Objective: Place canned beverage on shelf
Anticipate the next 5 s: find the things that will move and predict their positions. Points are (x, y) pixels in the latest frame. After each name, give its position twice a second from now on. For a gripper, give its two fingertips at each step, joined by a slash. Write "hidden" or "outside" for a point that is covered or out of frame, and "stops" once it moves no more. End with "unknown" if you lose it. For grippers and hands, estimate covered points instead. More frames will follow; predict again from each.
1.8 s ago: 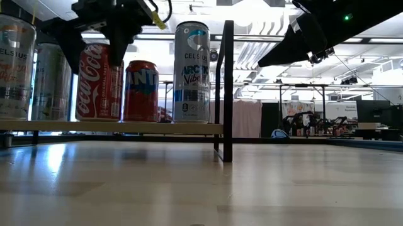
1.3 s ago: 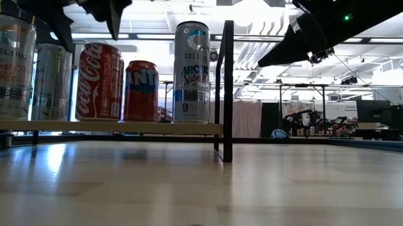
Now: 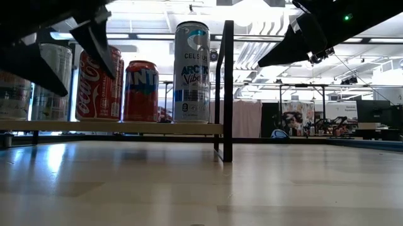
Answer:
red Coca-Cola can: (98, 82) (98, 82) (98, 82) (102, 83) (110, 84) (115, 85) stops
robot's left gripper: (73, 96)/(116, 80) (76, 99)/(117, 88) (78, 100)/(119, 97) (85, 100)/(123, 101) (96, 93)/(131, 90) (101, 95)/(131, 89) (88, 47)/(118, 22) outside outside outside outside

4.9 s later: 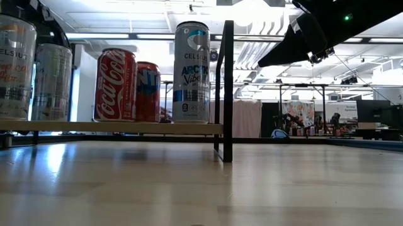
robot's left gripper: outside outside outside outside outside outside (106, 6)/outside (119, 25)/outside (117, 7)/outside outside outside

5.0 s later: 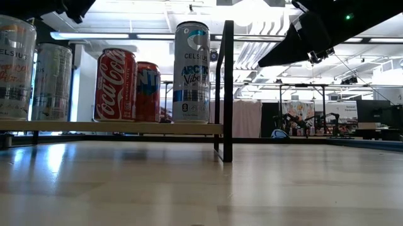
robot's right gripper: (260, 75)/(267, 72) (252, 64)/(259, 77) outside/(228, 2) outside outside outside outside/(150, 12) outside/(155, 28) outside/(156, 36) outside/(125, 7) outside

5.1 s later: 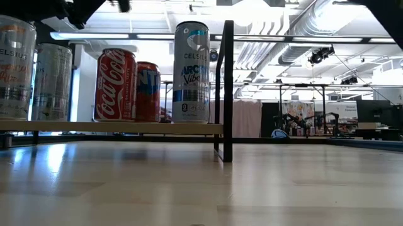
robot's right gripper: outside outside outside/(85, 10) outside/(88, 18) outside/(95, 26) outside/(91, 22) outside/(97, 36) (105, 19)/(129, 52) (118, 6)/(137, 39) (115, 33)/(129, 51) (122, 42)/(128, 51)

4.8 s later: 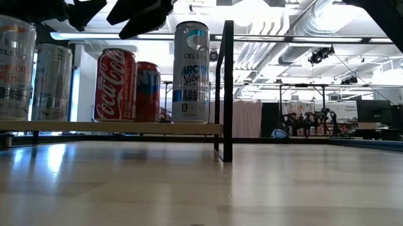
robot's right gripper: (118, 38)/(125, 49) (123, 43)/(128, 51) (119, 69)/(122, 72) (115, 68)/(118, 69) (113, 50)/(116, 50) (117, 66)/(122, 66) (117, 71)/(121, 74) (119, 73)/(122, 75) (111, 66)/(116, 68) (117, 71)/(122, 74) (115, 69)/(120, 72)

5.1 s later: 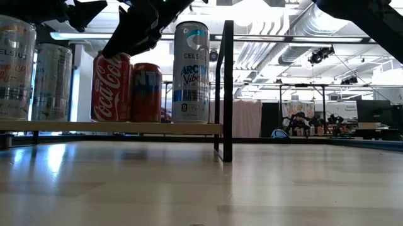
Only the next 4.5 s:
red Coca-Cola can: (111, 87) (109, 86) (107, 85) (106, 85) (106, 85) (106, 85) (105, 85) (103, 84) (99, 83) (90, 84)
robot's right gripper: (114, 68)/(119, 71) (112, 64)/(117, 70) (103, 53)/(109, 61) (109, 55)/(116, 62) (114, 51)/(124, 62) (119, 55)/(130, 67) (119, 58)/(130, 69) (114, 66)/(124, 77) (113, 66)/(122, 76) (106, 60)/(114, 68)

